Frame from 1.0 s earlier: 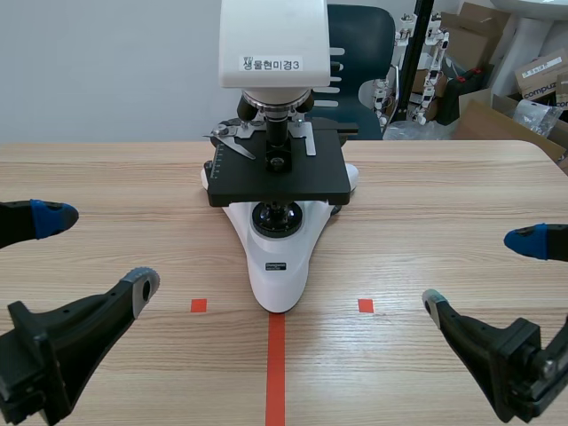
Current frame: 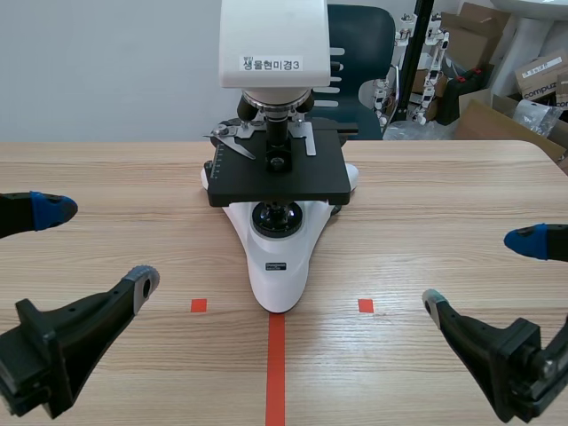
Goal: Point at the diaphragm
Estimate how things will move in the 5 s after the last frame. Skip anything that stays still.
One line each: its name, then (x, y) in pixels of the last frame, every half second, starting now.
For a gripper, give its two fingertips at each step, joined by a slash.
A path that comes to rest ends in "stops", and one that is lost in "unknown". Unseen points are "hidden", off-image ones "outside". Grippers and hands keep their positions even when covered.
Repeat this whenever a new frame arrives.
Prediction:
robot's left gripper: (72, 214)/(144, 268) (90, 239)/(100, 245) (122, 269)/(122, 269) (191, 299)/(191, 299) (235, 287)/(235, 287) (218, 268)/(218, 268) (212, 275)/(212, 275) (208, 264)/(208, 264) stops

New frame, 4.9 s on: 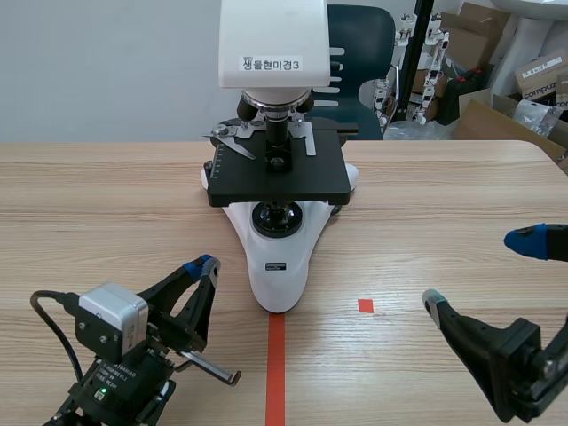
robot's left gripper: (211, 263)/(211, 263) (211, 263)/(211, 263) (210, 263)/(210, 263) (210, 263)/(210, 263) (210, 263)/(210, 263) (210, 263)/(210, 263) (162, 251)/(236, 279) (111, 272)/(187, 314) (109, 208)/(190, 263) (129, 167)/(218, 232) (127, 195)/(219, 261)

